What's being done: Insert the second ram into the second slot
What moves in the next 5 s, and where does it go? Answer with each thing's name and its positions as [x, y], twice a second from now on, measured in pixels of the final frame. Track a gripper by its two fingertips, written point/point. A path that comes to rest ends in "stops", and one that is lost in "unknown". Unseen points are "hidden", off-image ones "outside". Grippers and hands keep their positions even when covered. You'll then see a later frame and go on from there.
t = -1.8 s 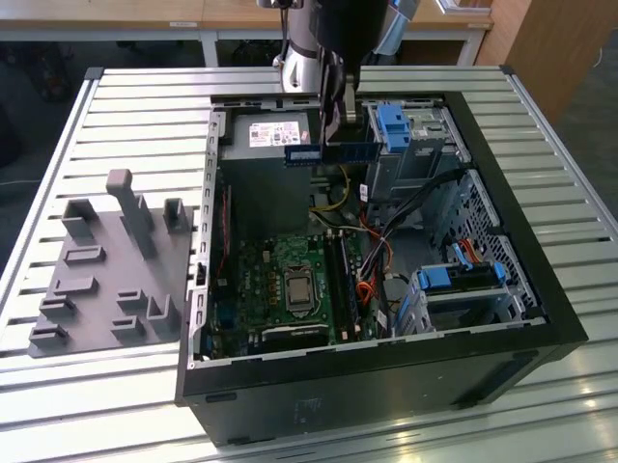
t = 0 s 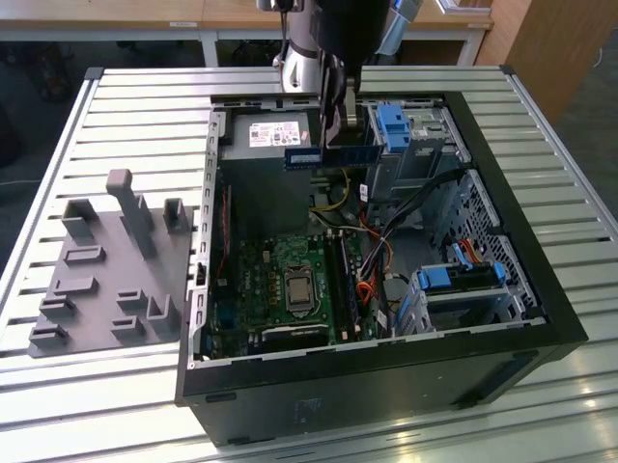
blue RAM stick: [333, 157] [333, 160] [334, 162] [334, 164] [334, 166] [334, 169] [334, 170] [334, 172] stops
black robot gripper: [333, 155]/[333, 151] [333, 158]/[333, 154] [333, 161]/[333, 157] [333, 163]/[333, 160] [333, 165]/[333, 162] [333, 168]/[333, 164] [333, 169]/[333, 166] [333, 171]/[333, 167] stops

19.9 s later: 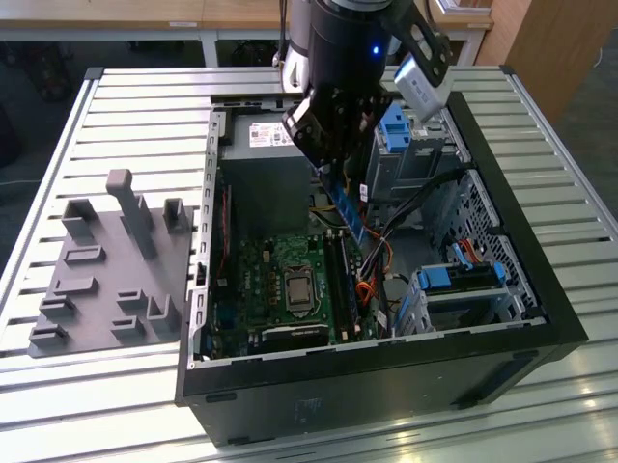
blue RAM stick: [335, 194] [335, 195] [335, 195] [334, 196] [334, 196] [334, 197] [334, 197] [334, 198] [334, 201] [334, 205] [334, 209]
black robot gripper: [330, 190]/[335, 188] [330, 190]/[335, 189] [330, 190]/[335, 189] [330, 191]/[336, 190] [330, 191]/[336, 190] [330, 191]/[336, 191] [330, 192]/[336, 191] [330, 192]/[336, 192] [330, 195]/[336, 195] [330, 200]/[336, 200] [331, 203]/[336, 203]

